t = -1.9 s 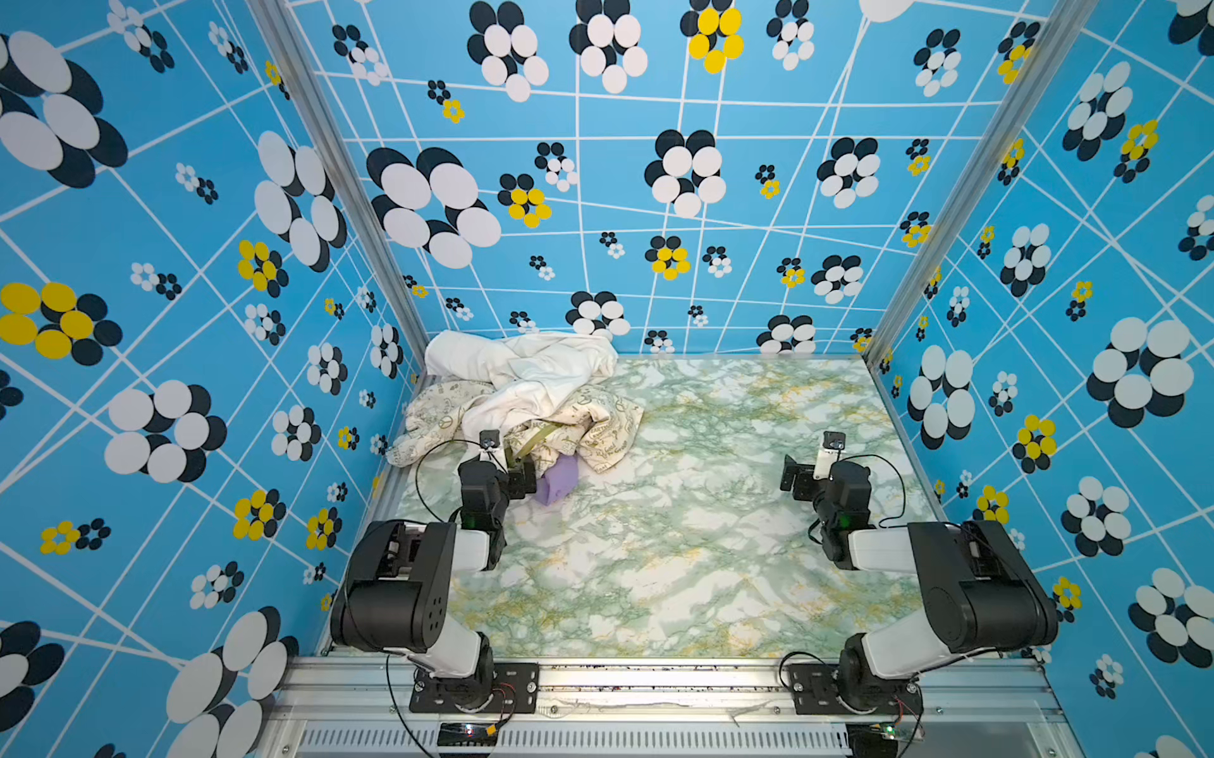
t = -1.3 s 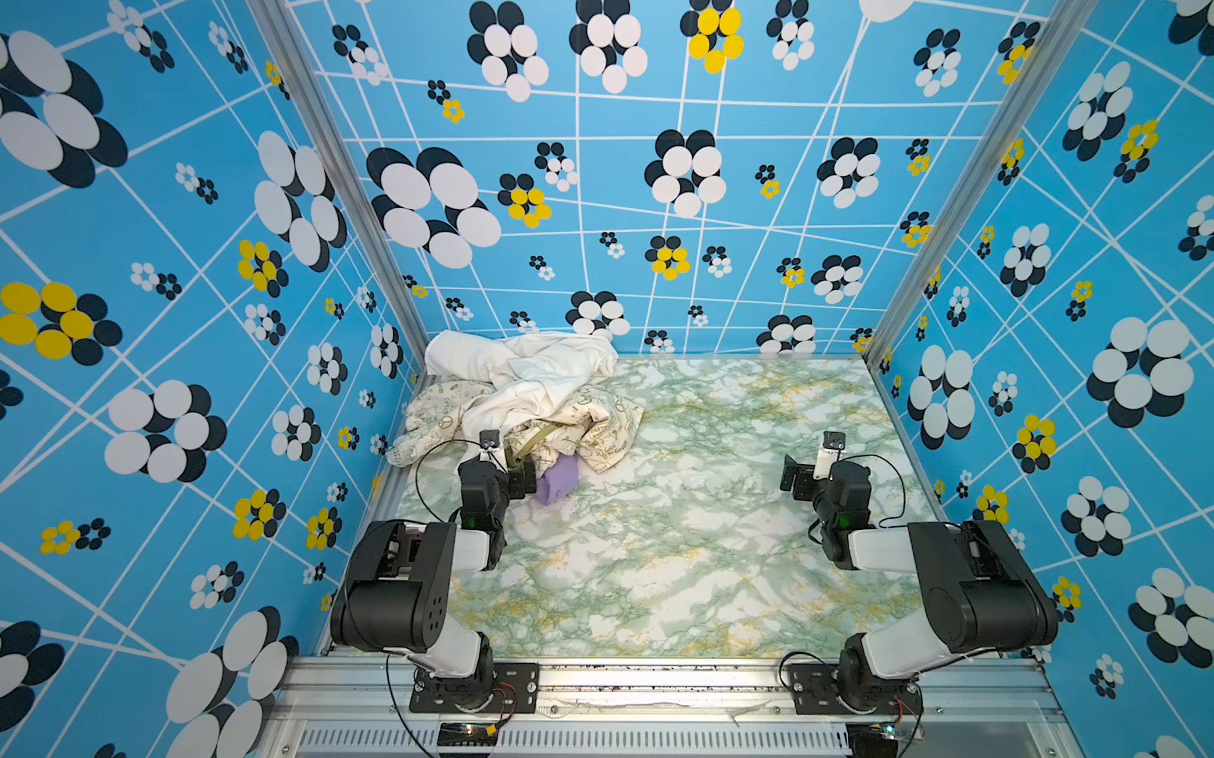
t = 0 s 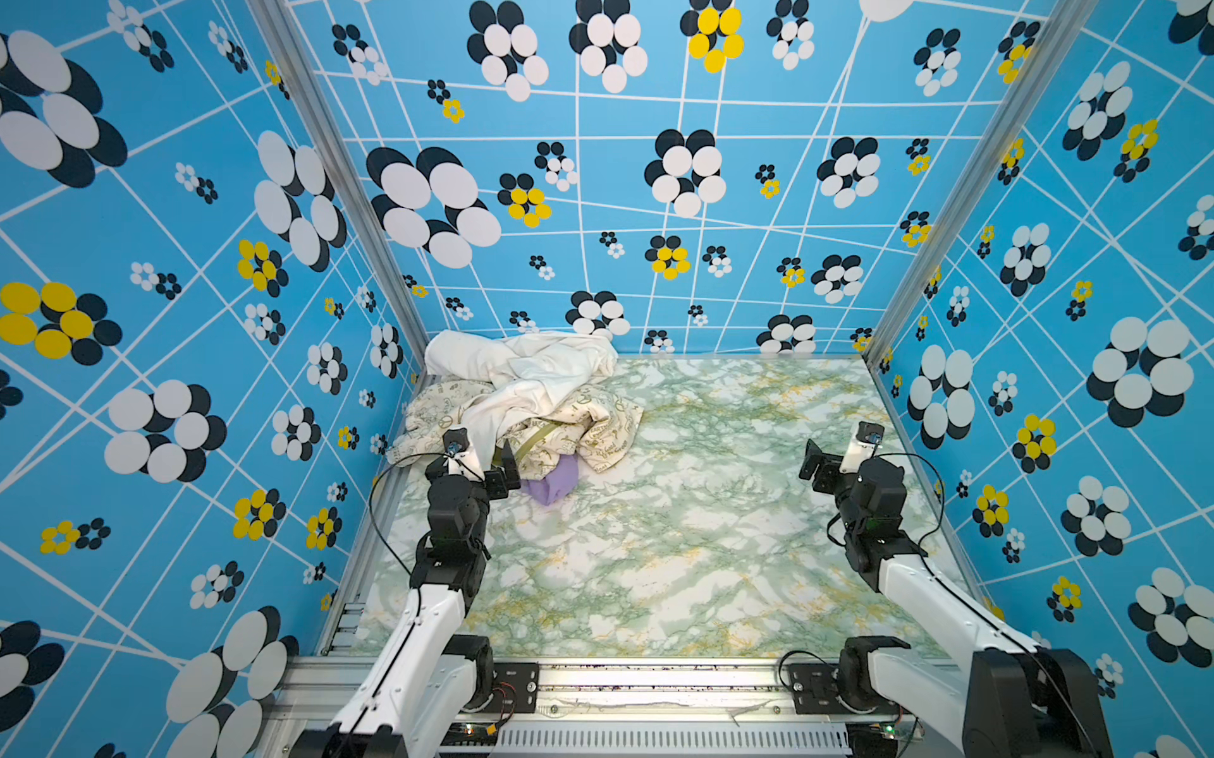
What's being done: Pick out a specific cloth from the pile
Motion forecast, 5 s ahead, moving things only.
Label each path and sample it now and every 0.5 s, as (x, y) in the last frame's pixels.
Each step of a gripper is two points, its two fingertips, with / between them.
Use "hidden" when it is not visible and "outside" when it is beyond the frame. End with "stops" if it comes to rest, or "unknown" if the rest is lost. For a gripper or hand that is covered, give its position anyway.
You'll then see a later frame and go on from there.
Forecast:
purple cloth: (544, 468) (544, 468) (544, 468) (544, 468) (544, 468) (546, 467) (542, 451) (537, 434) (533, 421) (541, 410) (566, 428)
left gripper: (461, 440)/(506, 440) (467, 455)/(508, 470) (496, 465)/(533, 477) (519, 472)/(552, 481) (527, 472)/(559, 481) (540, 475)/(560, 481) (547, 441)/(557, 444) (545, 401)/(553, 404) (540, 364)/(546, 368) (526, 313)/(532, 318) (577, 328)/(581, 334)
right gripper: (808, 440)/(854, 442) (799, 445)/(838, 449) (793, 450)/(827, 457) (789, 453)/(819, 462) stops

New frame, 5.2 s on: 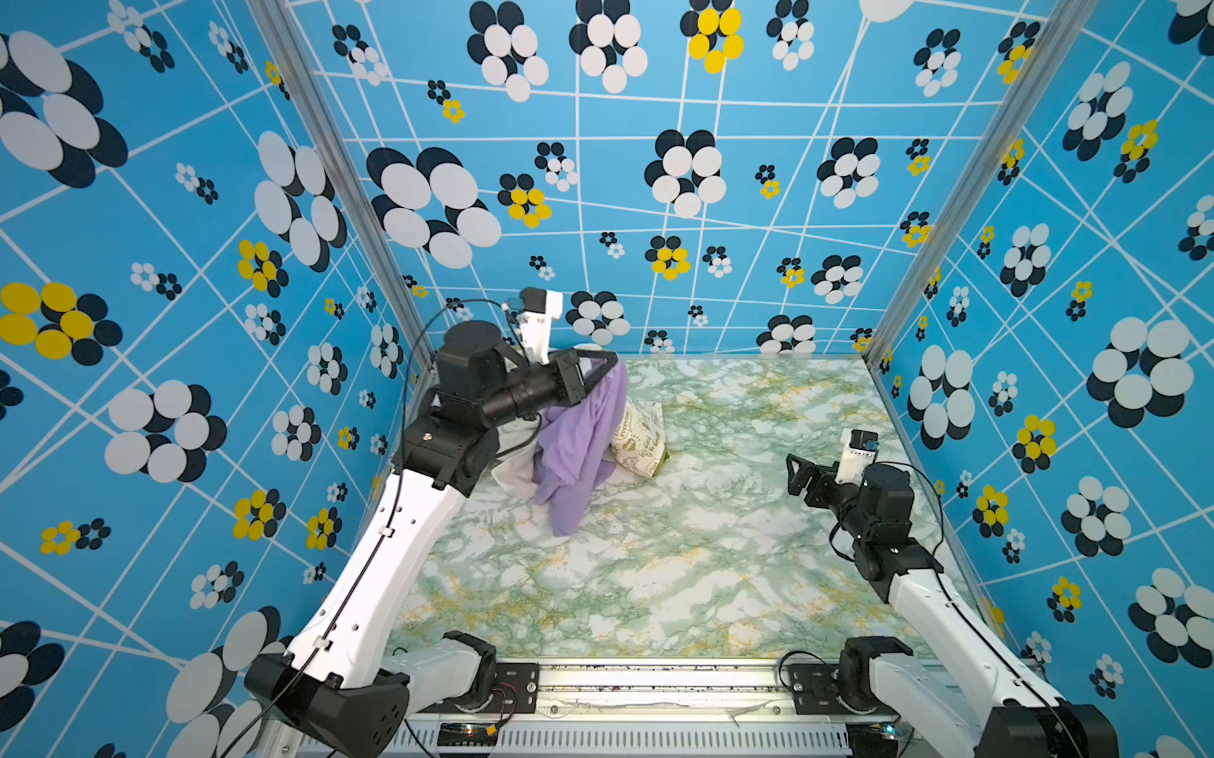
purple cloth: (580, 443) (625, 499) (656, 519) (656, 519) (657, 519) (655, 516) (639, 498) (646, 467) (657, 452) (659, 500) (656, 497)
cream patterned cloth with olive trim: (539, 442) (539, 453) (539, 457) (539, 457) (539, 457) (539, 458) (540, 462) stops
left gripper: (615, 352)/(618, 358) (659, 461)/(667, 472) (616, 458)/(632, 471) (601, 474)/(618, 495) (599, 492)/(616, 511) (611, 490)/(618, 497) (628, 427)/(636, 433) (665, 376)/(670, 382) (696, 354)/(698, 360) (689, 419)/(693, 424) (691, 410)/(695, 417)
right gripper: (787, 455)/(818, 464) (787, 455)/(818, 464) (787, 454)/(817, 464) (785, 453)/(816, 462) (785, 453)/(816, 463) (784, 454)/(816, 462) (777, 448)/(816, 451) (771, 432)/(806, 423) (756, 423)/(783, 400) (706, 449)/(723, 420) (680, 452)/(695, 429)

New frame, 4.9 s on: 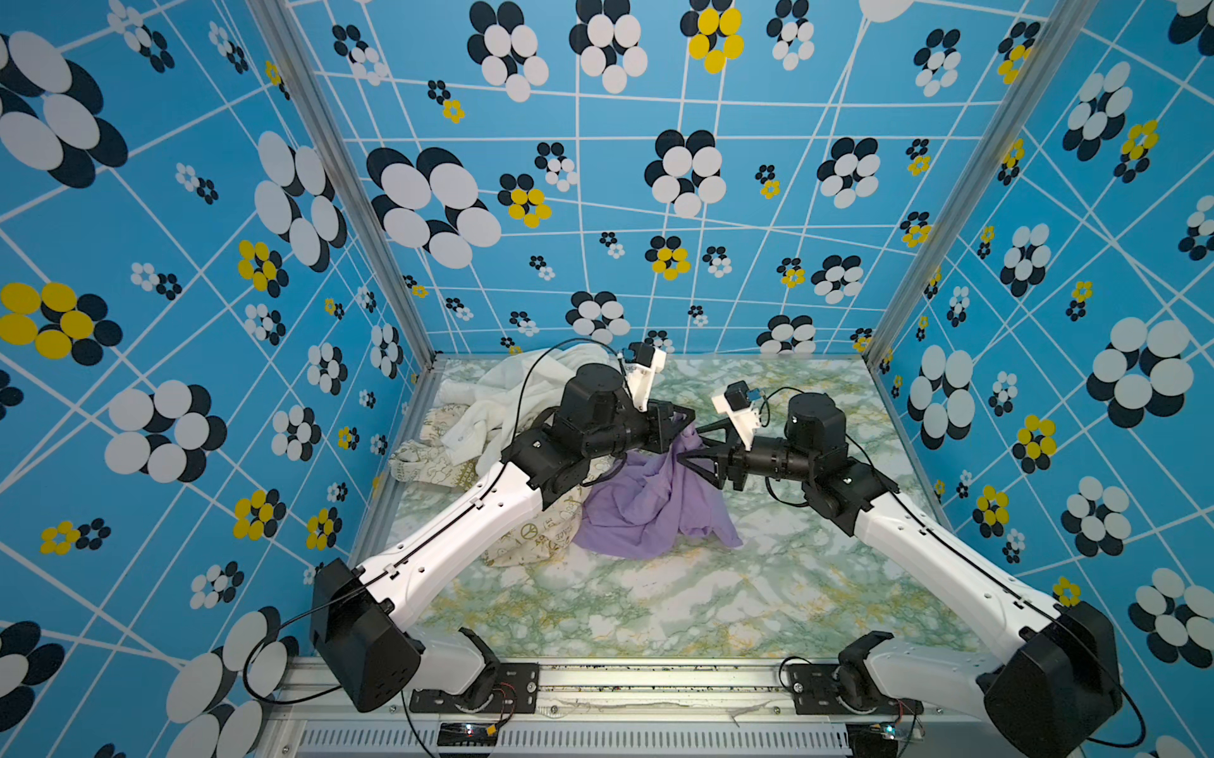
purple cloth: (656, 498) (656, 489) (668, 453) (704, 435) (748, 419) (801, 346) (810, 341) (791, 419) (795, 428) stops
left gripper: (692, 411)/(696, 417) (683, 407)/(690, 415) (656, 406)/(664, 413) (646, 408)/(655, 413) (638, 412)/(648, 416) (621, 418)/(636, 420) (609, 428)/(628, 430) (601, 432)/(624, 430) (584, 434)/(618, 432) (565, 440)/(607, 434) (533, 445)/(577, 438)
right gripper: (677, 457)/(694, 430) (691, 431)/(697, 423) (709, 385)/(713, 381) (751, 338)/(755, 335) (796, 299)/(802, 295) (850, 228)/(856, 224) (838, 271)/(844, 267) (827, 387)/(831, 381) (852, 419)/(859, 398) (804, 400)/(814, 371) (786, 434)/(787, 405)

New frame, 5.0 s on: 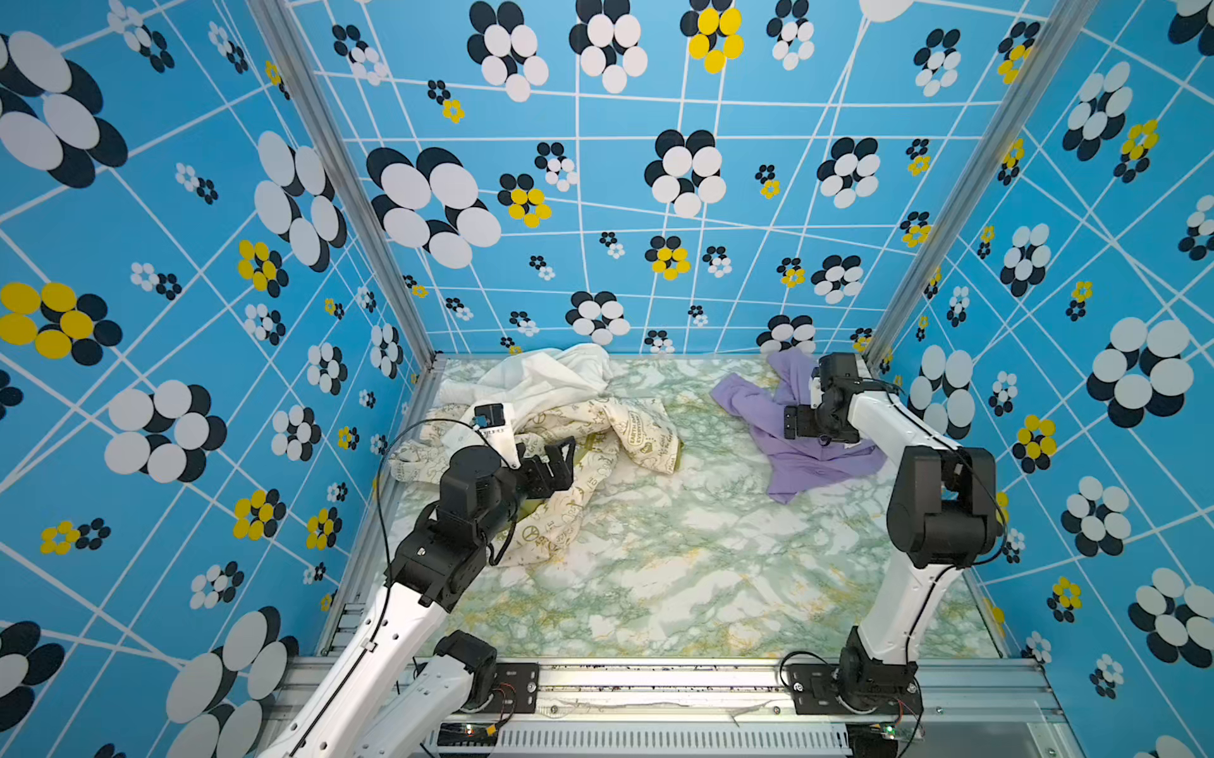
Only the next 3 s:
left gripper: (531, 445)/(575, 438) (515, 449)/(558, 445) (477, 452)/(519, 454) (472, 466)/(515, 466) (480, 469)/(522, 469) (484, 465)/(528, 465) (485, 457)/(529, 457)
right gripper: (785, 436)/(785, 407) (792, 448)/(793, 422) (812, 415)/(818, 381) (806, 439)/(829, 421) (795, 455)/(833, 451) stops

